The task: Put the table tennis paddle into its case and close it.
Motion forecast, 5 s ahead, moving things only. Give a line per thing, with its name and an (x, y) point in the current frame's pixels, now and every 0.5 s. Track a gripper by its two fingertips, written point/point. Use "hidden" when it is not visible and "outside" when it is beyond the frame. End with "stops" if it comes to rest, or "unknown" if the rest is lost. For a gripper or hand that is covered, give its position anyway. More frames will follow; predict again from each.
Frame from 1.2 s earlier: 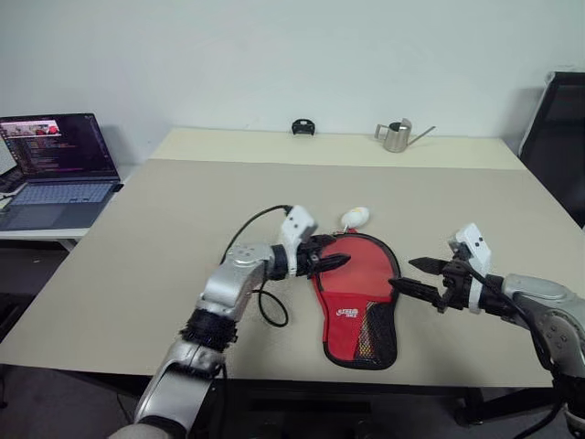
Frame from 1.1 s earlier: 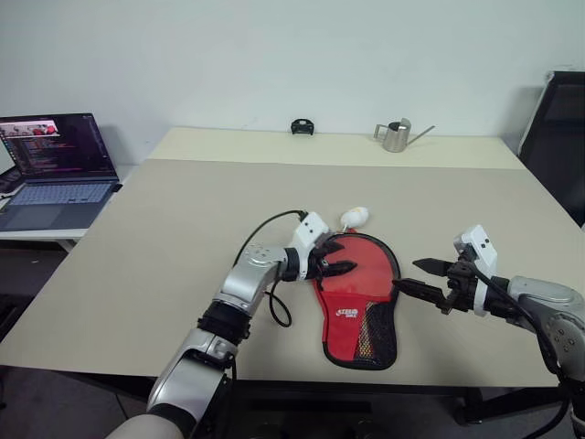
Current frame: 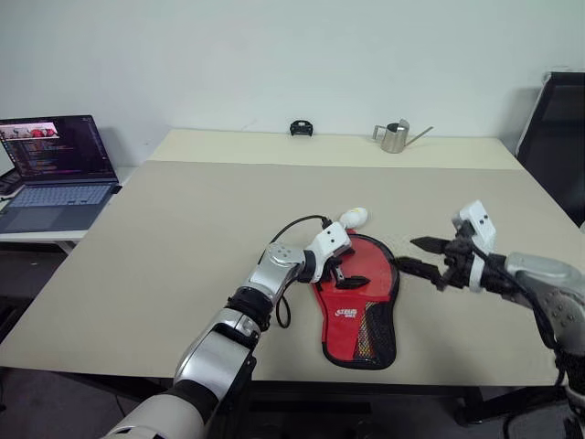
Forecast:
white plush zipper charm: (356, 218) (355, 218) (353, 219) (350, 219) (350, 219) (380, 222) (412, 248) (428, 305) (427, 362) (413, 398) (403, 388)
left gripper: (370, 280)/(355, 252) (371, 280)/(356, 252) (371, 282)/(355, 253) (369, 282)/(351, 253) (367, 282)/(349, 254) (369, 283)/(351, 255) (371, 286)/(354, 257) (375, 288)/(358, 260) stops
right gripper: (388, 261)/(409, 241) (357, 205)/(381, 199) (346, 211)/(367, 209) (337, 220)/(356, 213) (343, 223)/(352, 218) (374, 227)/(381, 222) (410, 252)/(415, 247) (430, 308)/(436, 301) (432, 366)/(438, 355) (418, 404)/(421, 387) (407, 380)/(407, 357)

